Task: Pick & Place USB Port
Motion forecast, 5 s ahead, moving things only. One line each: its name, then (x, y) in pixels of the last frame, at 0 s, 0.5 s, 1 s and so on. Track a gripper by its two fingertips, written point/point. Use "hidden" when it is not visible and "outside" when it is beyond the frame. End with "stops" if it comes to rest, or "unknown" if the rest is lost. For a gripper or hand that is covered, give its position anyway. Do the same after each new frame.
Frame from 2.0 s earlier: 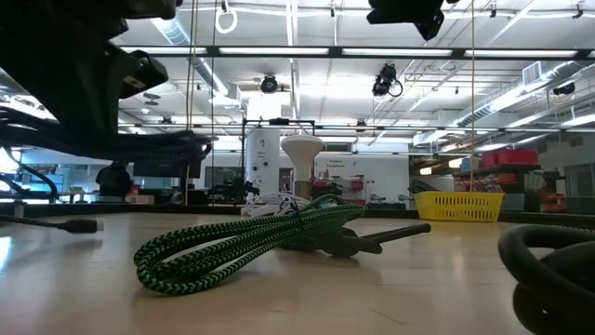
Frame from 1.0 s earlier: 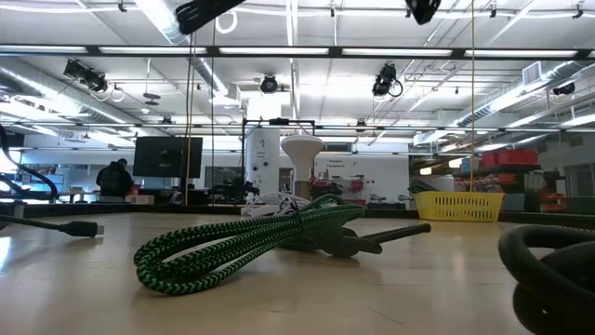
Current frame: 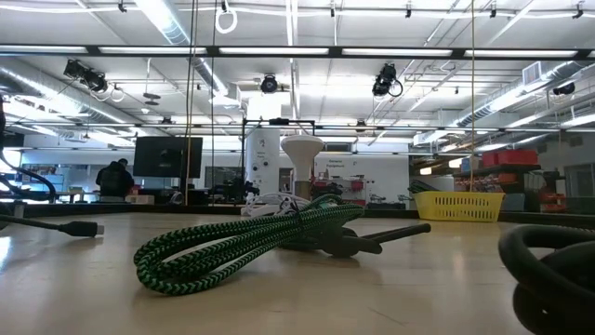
black bundled cable: hidden (303, 2) hidden (302, 1) (307, 2) (385, 17) (428, 63) (450, 102) (463, 130) (471, 148) (468, 161)
robot's right gripper: outside outside outside outside outside outside (427, 38)/(428, 38) (442, 83)/(443, 82) (450, 116)/(450, 116) (458, 140)/(459, 140) (451, 148)/(452, 147)

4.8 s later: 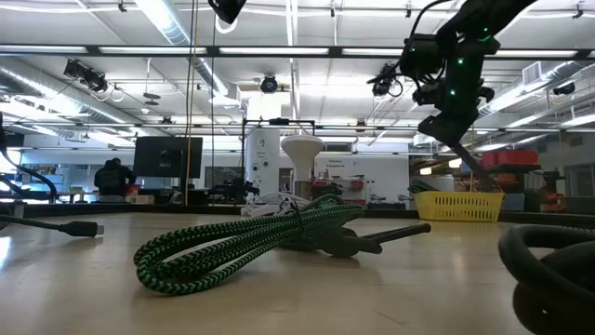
black bundled cable: (469, 160) (467, 163) (460, 177) (457, 187) (456, 194) stops
robot's left gripper: outside outside outside outside outside outside outside (280, 0)/outside (278, 3)/outside stops
robot's right gripper: (451, 146)/(452, 146) (450, 149)/(450, 149) (446, 171)/(447, 170) (444, 171)/(447, 169) (439, 167)/(447, 162) (382, 140)/(387, 145) (398, 91)/(396, 104) (534, 15)/(514, 43) outside outside outside

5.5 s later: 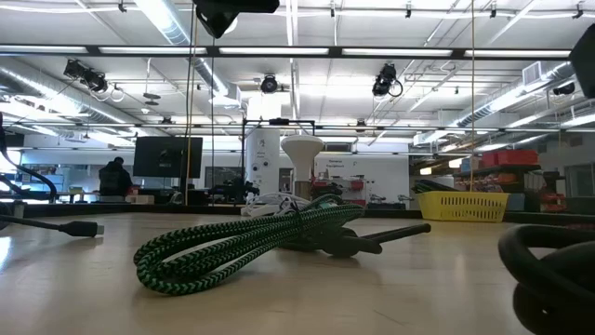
red braided cable: (569, 233) (585, 227) (588, 222) (559, 83) (504, 24) (454, 6) (448, 25) (474, 57) (482, 91) (474, 125) (460, 143)
robot's left gripper: (276, 5)/outside (276, 5)/outside (276, 6)/outside (276, 6)/outside (276, 6)/outside (276, 6)/outside (276, 6)/outside (274, 20)/(270, 8) (276, 16)/(273, 4) stops
robot's right gripper: outside outside outside outside outside (418, 0)/(418, 0) (432, 24)/(432, 24) (471, 61)/(471, 61) (482, 91)/(483, 91) (469, 137)/(470, 137) (459, 148)/(459, 148)

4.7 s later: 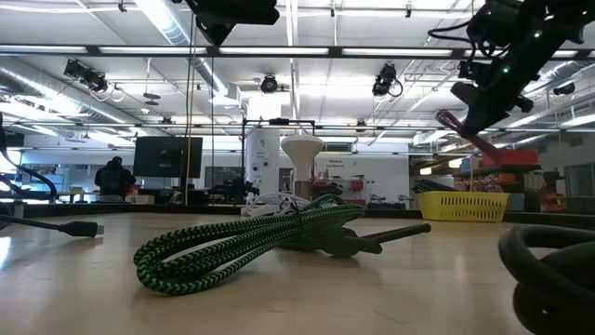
red braided cable: (471, 136) (455, 146) (455, 164) (459, 182) (459, 197) stops
robot's left gripper: (276, 17)/(273, 4) (279, 20)/(275, 12) (282, 24)/(279, 17) (284, 28)/(281, 21) (284, 28)/(281, 21) (284, 28)/(281, 21) (289, 38)/(288, 32) (290, 41)/(289, 34) (215, 87)/(206, 79) (51, 88)/(18, 73) outside
robot's right gripper: (464, 139)/(465, 139) (450, 150)/(450, 150) (451, 169)/(452, 169) (452, 183)/(453, 182) (449, 185)/(454, 180) (426, 175)/(432, 173) (386, 163)/(389, 164) (364, 110)/(359, 119) (408, 42)/(391, 61) outside outside

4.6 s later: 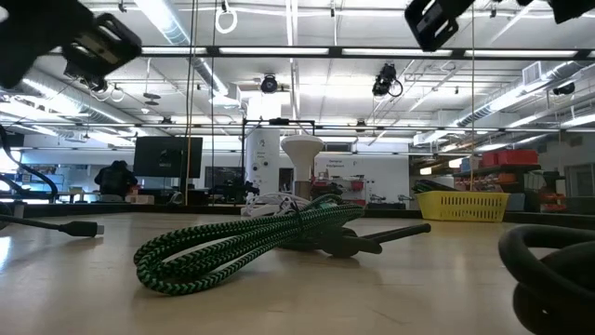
black USB cable: (33, 225) (33, 225) (33, 225) (16, 230) (11, 226) hidden hidden hidden hidden hidden hidden
robot's left gripper: (16, 88)/outside outside (31, 175)/outside (9, 273)/outside (15, 227)/(3, 228) outside outside outside outside outside outside

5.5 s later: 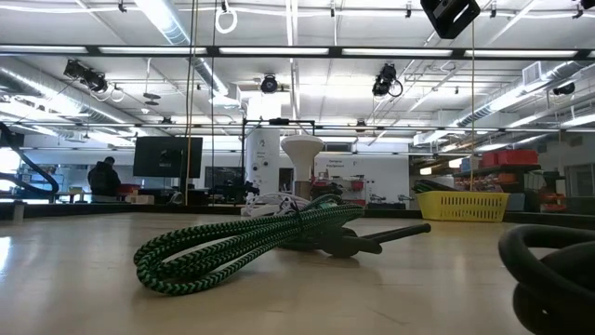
green braided cable: (249, 243) (249, 243) (249, 243) (247, 227) (235, 148) (223, 68) (214, 5) hidden hidden hidden hidden
robot's left gripper: outside (139, 53)/(133, 20) (255, 154)/(272, 132) (276, 227)/(298, 217) (281, 253)/(283, 252) (258, 196)/(259, 196) outside outside outside outside outside

